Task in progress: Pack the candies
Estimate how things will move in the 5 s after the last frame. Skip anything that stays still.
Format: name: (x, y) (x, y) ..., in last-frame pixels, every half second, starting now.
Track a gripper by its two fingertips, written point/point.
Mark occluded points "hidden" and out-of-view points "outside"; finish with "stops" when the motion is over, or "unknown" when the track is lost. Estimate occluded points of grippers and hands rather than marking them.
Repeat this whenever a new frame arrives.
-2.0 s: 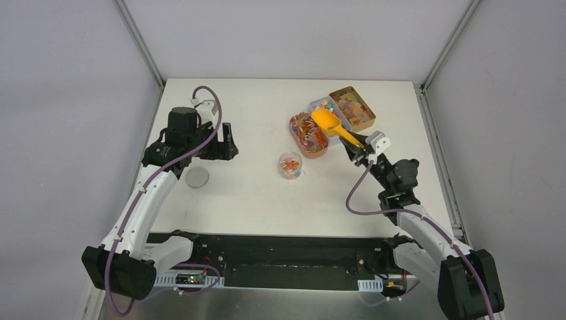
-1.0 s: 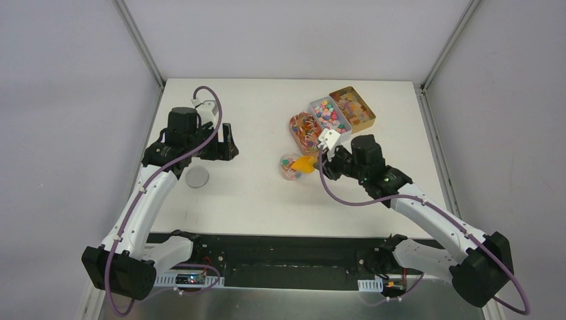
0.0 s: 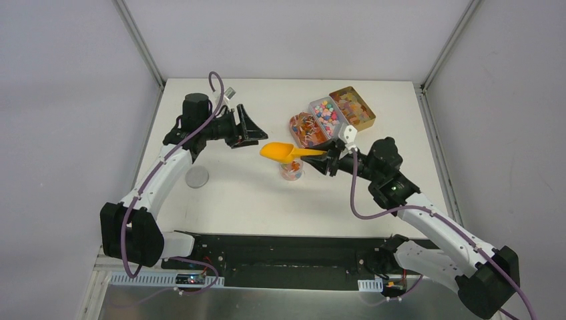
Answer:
orange plastic scoop: (286, 152) (284, 152) (284, 154) (286, 157) (287, 159) (294, 154) (313, 137) (333, 126) (345, 120) (345, 121) (340, 126)
robot's left gripper: (259, 139)/(267, 134) (263, 144)/(270, 137) (267, 139)/(268, 138) (268, 141)/(268, 140) (268, 142)/(268, 141) (263, 145)/(269, 137) (238, 144)/(254, 140) (235, 148)/(252, 144) (251, 121)/(259, 113) (256, 119)/(262, 109) (253, 130)/(260, 120)
robot's right gripper: (301, 156)/(304, 150) (299, 155)/(301, 149) (304, 157)/(308, 150) (308, 166)/(315, 152) (306, 176)/(311, 166) (310, 171)/(311, 167) (328, 145)/(331, 142) (344, 131)/(347, 128) (356, 122)/(359, 119) (353, 128)/(356, 125) (349, 134)/(352, 131)

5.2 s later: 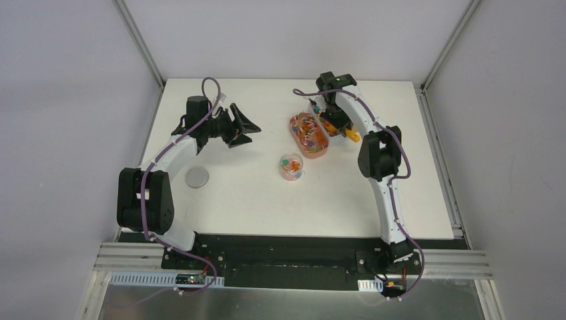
orange plastic scoop: (337, 128) (336, 125) (333, 118) (333, 115) (335, 120) (337, 123) (337, 123) (333, 124) (322, 138) (314, 154) (315, 155)
robot's left gripper: (252, 137)/(260, 128) (252, 141)/(260, 131) (252, 143)/(260, 134) (250, 145)/(259, 136) (247, 144)/(257, 136) (244, 144)/(255, 136) (234, 138)/(248, 132) (220, 142)/(241, 139) (211, 148)/(234, 147) stops
robot's right gripper: (346, 135)/(349, 132) (344, 133)/(347, 130) (342, 131)/(345, 129) (342, 130)/(346, 128) (345, 135)/(348, 133) (347, 140)/(351, 138) (347, 140)/(351, 138) (348, 134)/(351, 132) (339, 149)/(341, 145) (339, 157)/(340, 152) (343, 154)/(342, 149)

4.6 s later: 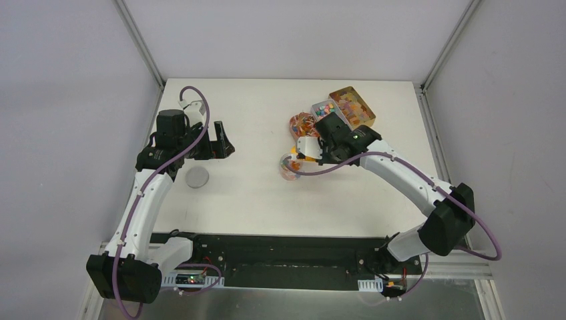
orange plastic scoop: (312, 156) (317, 155) (320, 151) (314, 149) (287, 154) (275, 148) (281, 150) (284, 154) (286, 153) (288, 152) (308, 140)
robot's left gripper: (210, 148)/(234, 148) (210, 148)/(234, 148) (209, 148)/(233, 147) (210, 147)/(231, 147) (240, 143)/(251, 141) (258, 155)/(267, 153) (243, 133)/(256, 131) (256, 146)/(266, 144) (256, 154)/(266, 151) (254, 155)/(266, 150) (233, 148)/(253, 148)
robot's right gripper: (341, 155)/(342, 151) (342, 152)/(341, 147) (339, 146)/(337, 141) (333, 141)/(332, 136) (314, 158)/(315, 152) (305, 155)/(306, 149) (314, 165)/(315, 159) (314, 163)/(315, 158) (310, 160)/(312, 155) (311, 157)/(313, 152) (348, 135)/(351, 131)

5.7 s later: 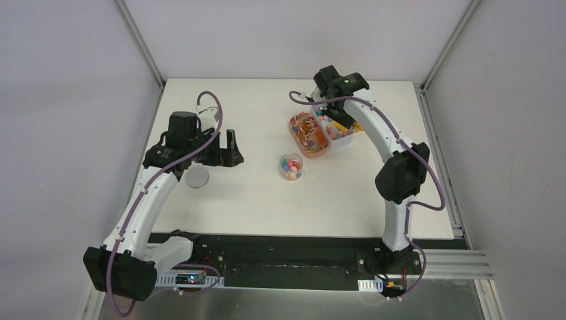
robot's right gripper: (354, 126)/(356, 121) (348, 127)/(351, 123) (345, 129)/(347, 126) stops

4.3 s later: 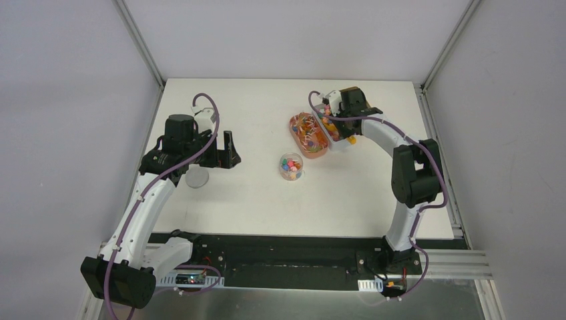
orange plastic scoop: (336, 126) (336, 126) (336, 126) (338, 124) (340, 123) (340, 122) (332, 121) (320, 129) (312, 148) (311, 158) (312, 160)
robot's right gripper: (342, 133)/(345, 131) (342, 133)/(346, 130) (343, 133)/(346, 130) (343, 133)/(346, 130) (346, 132)/(349, 130) (349, 133)/(353, 131) (343, 133)/(346, 131) (338, 142)/(341, 138) (333, 152)/(335, 147) (336, 159)/(336, 154) (336, 157)/(336, 152)

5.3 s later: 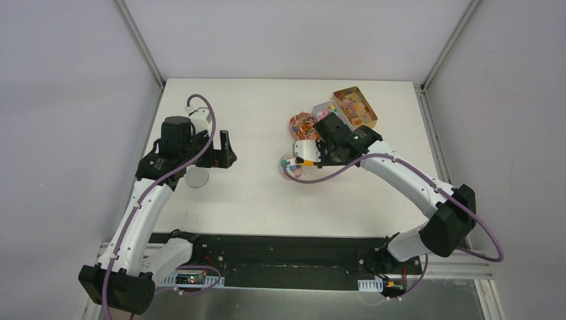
orange plastic scoop: (312, 160) (309, 141) (303, 119) (284, 104) (272, 110) (266, 114) (262, 114) (259, 115) stops
robot's left gripper: (211, 154)/(236, 156) (211, 154)/(236, 156) (204, 152)/(230, 154) (194, 150)/(222, 152) (191, 151)/(219, 152) (191, 151)/(220, 152) (187, 152)/(216, 151) (190, 161)/(217, 155) (187, 172)/(212, 161) (197, 168)/(221, 159) (197, 166)/(221, 158)
robot's right gripper: (337, 157)/(337, 152) (337, 155)/(337, 150) (322, 129)/(325, 125) (285, 116)/(289, 116) (267, 122)/(271, 122) (264, 125)/(274, 127) (282, 105)/(306, 109) (349, 129)/(372, 137) (382, 137)/(384, 139) (366, 116)/(366, 116) (355, 123)/(355, 123)

